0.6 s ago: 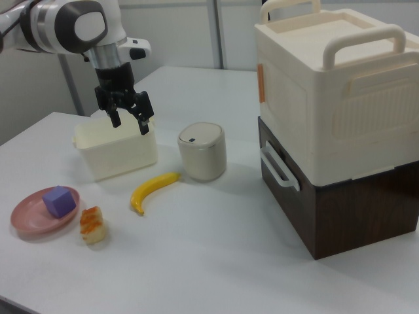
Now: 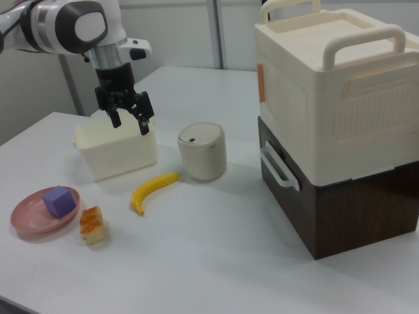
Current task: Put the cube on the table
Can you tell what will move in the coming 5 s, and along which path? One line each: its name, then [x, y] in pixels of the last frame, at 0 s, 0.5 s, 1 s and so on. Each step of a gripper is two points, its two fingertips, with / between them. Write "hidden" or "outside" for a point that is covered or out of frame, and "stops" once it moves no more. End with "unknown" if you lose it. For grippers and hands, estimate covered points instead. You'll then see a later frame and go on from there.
purple cube: [59, 201] [59, 201] [59, 201] [59, 201] [59, 201] [59, 201] [59, 201] [57, 198] [74, 195] [126, 202] [179, 208]
robot gripper: [117, 126]/[145, 133] [110, 127]/[138, 133] [98, 130]/[127, 136] [71, 145]/[101, 148] [54, 159]/[81, 162] [51, 172]/[74, 177] [49, 185]/[68, 193] [46, 189]/[62, 199] [58, 183]/[75, 194] [98, 181]/[119, 190] [137, 179]/[163, 187]

